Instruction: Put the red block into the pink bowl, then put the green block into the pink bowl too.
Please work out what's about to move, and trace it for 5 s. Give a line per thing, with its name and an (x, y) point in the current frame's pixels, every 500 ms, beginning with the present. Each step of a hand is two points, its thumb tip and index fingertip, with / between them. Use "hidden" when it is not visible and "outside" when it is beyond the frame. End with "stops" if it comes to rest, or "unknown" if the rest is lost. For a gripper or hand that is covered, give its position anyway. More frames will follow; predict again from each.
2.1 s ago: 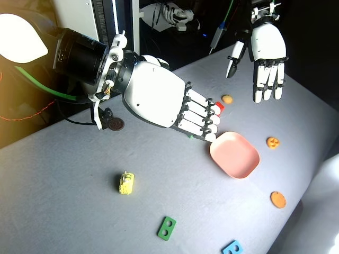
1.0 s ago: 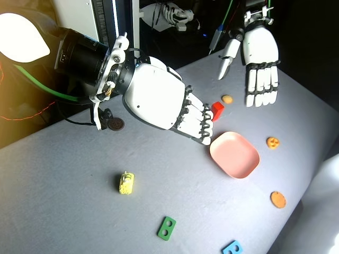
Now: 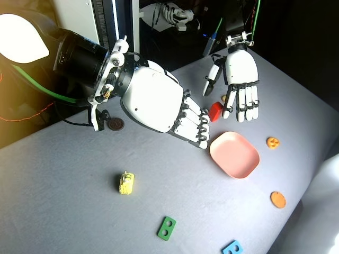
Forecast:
red block: (216, 111) (216, 111) (216, 111) (216, 111) (217, 111) (223, 115) (233, 124) (240, 133) (249, 138) (251, 141) (247, 145)
right robot hand: (205, 95)/(225, 117) (207, 100)/(225, 119) (209, 103)/(222, 118) (213, 104)/(221, 115) (214, 105)/(222, 115) (220, 108)/(229, 119) (231, 117)/(240, 129) (239, 126)/(247, 138) (246, 130)/(255, 143) (248, 133)/(257, 146) (245, 130)/(263, 148)

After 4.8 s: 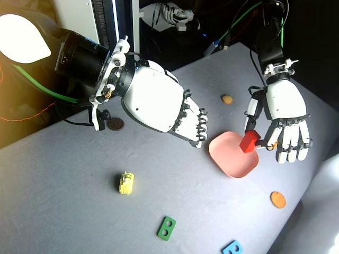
red block: (250, 141) (243, 151) (239, 157) stops
left robot hand: (179, 91)/(205, 120) (177, 93)/(204, 123) (183, 95)/(208, 123) (198, 87)/(227, 120) (196, 102)/(220, 128) (194, 110)/(216, 131) (194, 115)/(214, 132) (193, 119)/(211, 132) (191, 121)/(208, 133) (190, 123)/(206, 134) (190, 123)/(204, 134)
right robot hand: (247, 133)/(256, 147) (242, 126)/(274, 150) (239, 110)/(280, 138) (234, 85)/(264, 112) (217, 66)/(235, 94) (210, 60)/(223, 88) (205, 57)/(216, 85) (203, 56)/(213, 83) (202, 56)/(212, 83) stops

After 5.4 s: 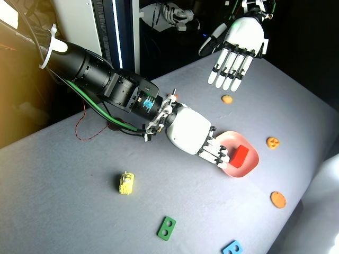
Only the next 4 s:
left robot hand: (190, 123)/(203, 134) (208, 120)/(221, 129) (226, 116)/(240, 125) (238, 118)/(253, 126) (239, 128)/(253, 135) (237, 133)/(251, 140) (235, 133)/(257, 141) (232, 126)/(274, 144) (229, 114)/(287, 136)

